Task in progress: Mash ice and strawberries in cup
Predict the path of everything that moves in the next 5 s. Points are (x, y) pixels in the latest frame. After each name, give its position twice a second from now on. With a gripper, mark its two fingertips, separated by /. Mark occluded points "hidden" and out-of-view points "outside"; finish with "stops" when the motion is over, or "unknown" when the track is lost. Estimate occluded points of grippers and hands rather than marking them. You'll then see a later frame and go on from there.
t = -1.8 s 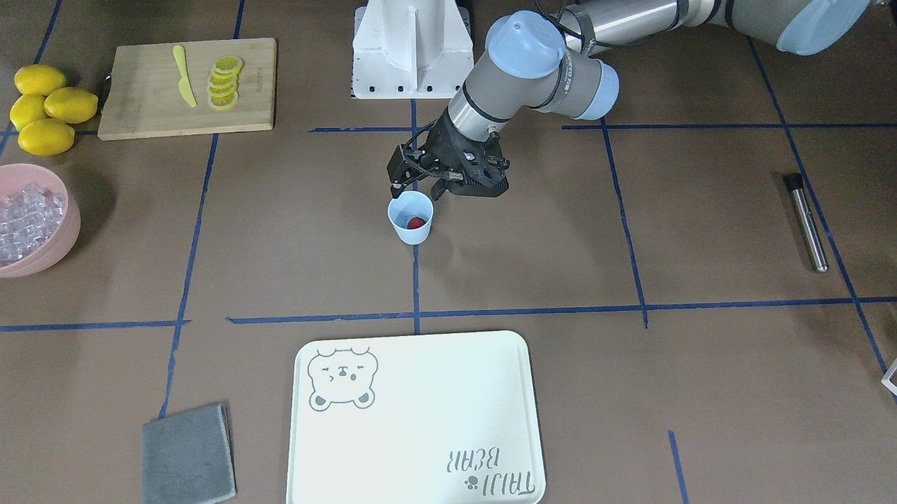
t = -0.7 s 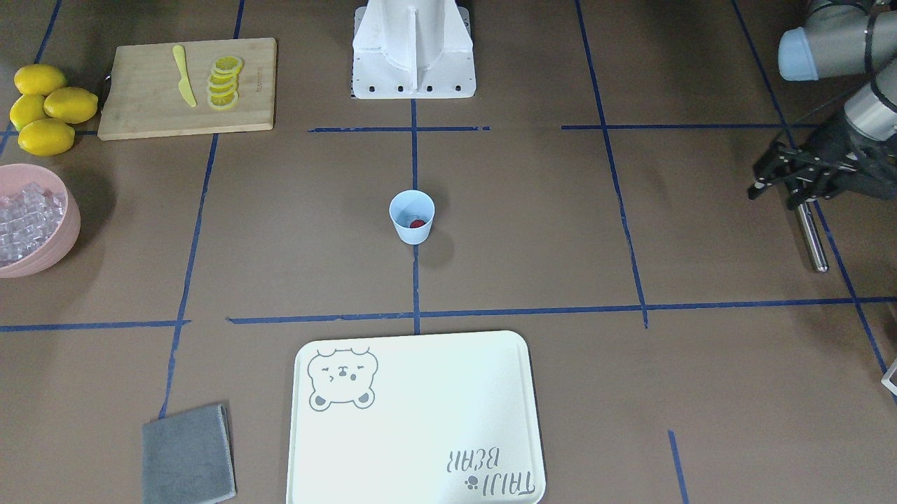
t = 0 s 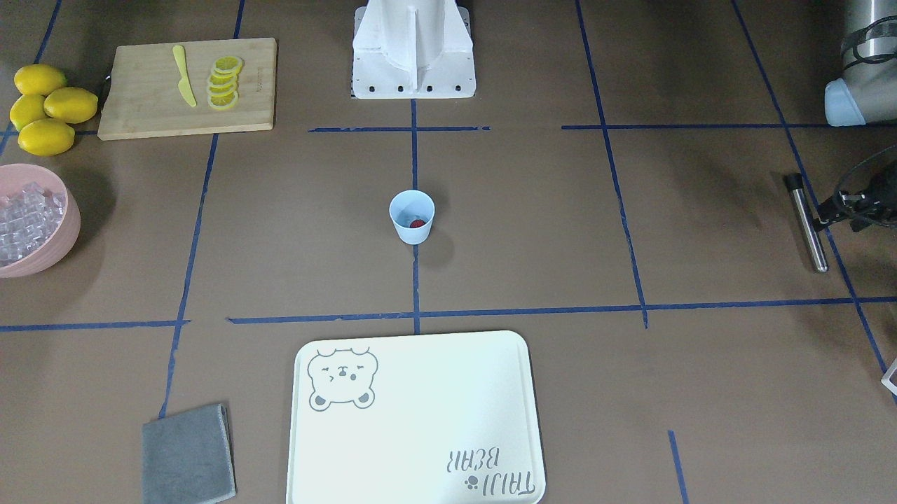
steel muddler with black tip: (806, 223) (806, 223) (806, 223) (806, 223) (764, 208) (701, 187) (638, 165) (517, 148) (433, 145) (400, 160) (396, 171)
robot's left gripper: (848, 230)/(813, 229) (837, 231)/(802, 231) (826, 232)/(791, 231) (815, 231)/(783, 230) (804, 232)/(788, 231) (781, 231)/(767, 228) (655, 194)/(641, 184) (503, 154)/(492, 138) (420, 157)/(408, 142) (392, 173)/(378, 161) (395, 184)/(382, 172)

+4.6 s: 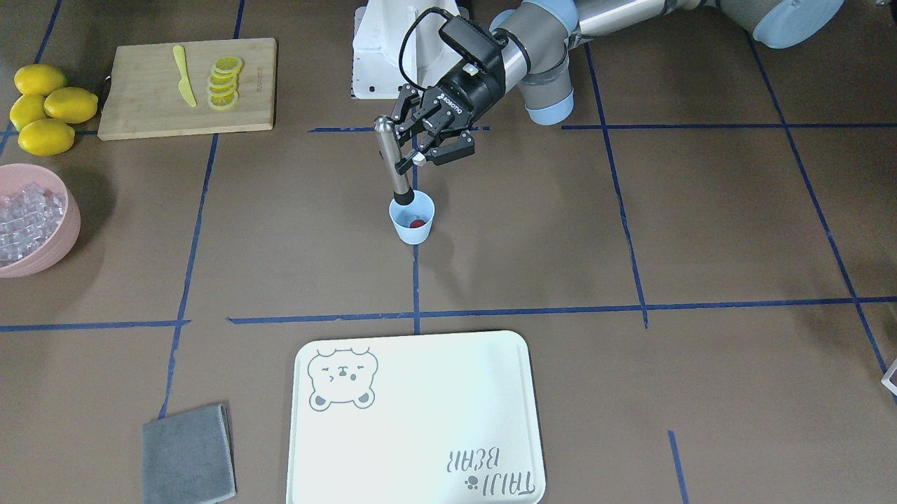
steel muddler with black tip: (394, 162) (397, 173) (399, 184) (401, 190) (402, 191) (402, 192) (390, 165) (454, 172) (533, 187) (616, 200) (696, 203)
robot's left gripper: (391, 176)/(378, 164) (395, 185)/(382, 173) (394, 188)/(382, 176) (400, 199)/(388, 189) (401, 200)/(389, 189) (392, 186)/(380, 175) (385, 168)/(372, 156) (431, 160)/(416, 150) (561, 206)/(545, 201) (714, 214)/(696, 209) (796, 218)/(779, 216)

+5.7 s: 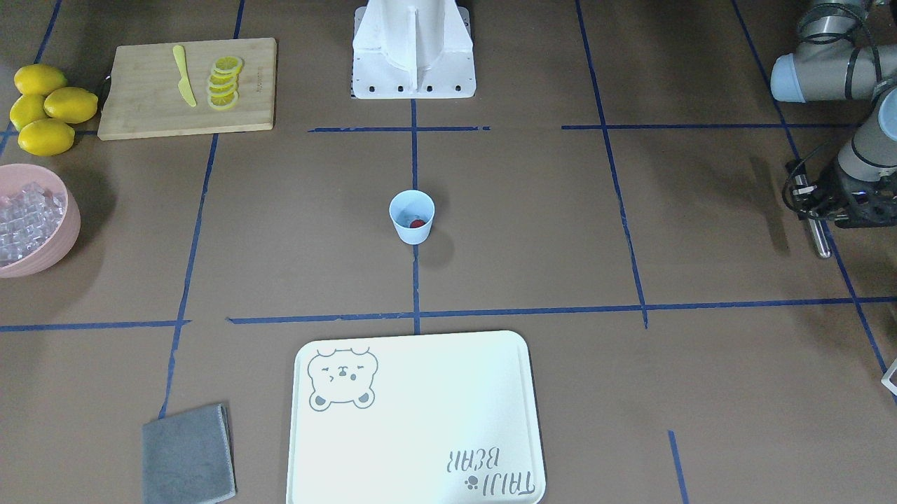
robot's left gripper: (814, 217)/(798, 218) (814, 221)/(799, 223) (814, 226)/(799, 227) (820, 225)/(795, 226) (831, 219)/(784, 221) (871, 208)/(824, 204) outside/(866, 184) outside outside outside outside/(892, 110)

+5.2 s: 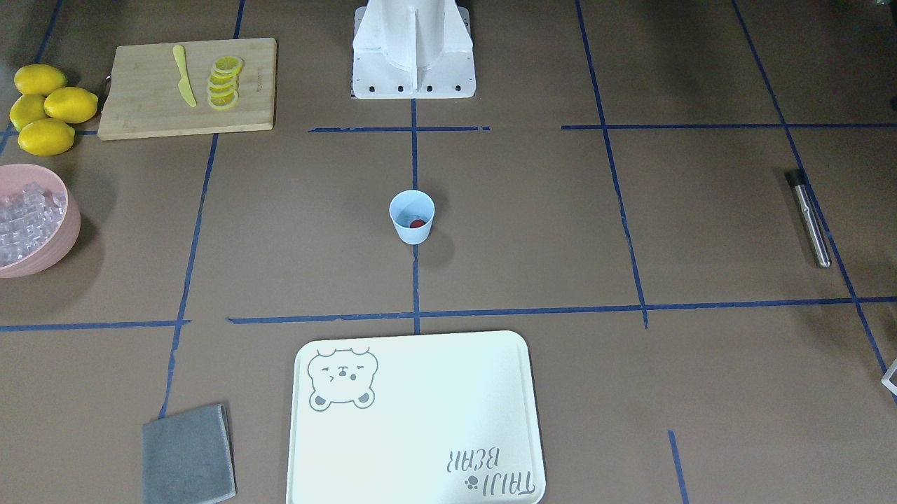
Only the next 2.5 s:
robot's left gripper: outside/(892, 110) outside/(895, 111) outside outside stops

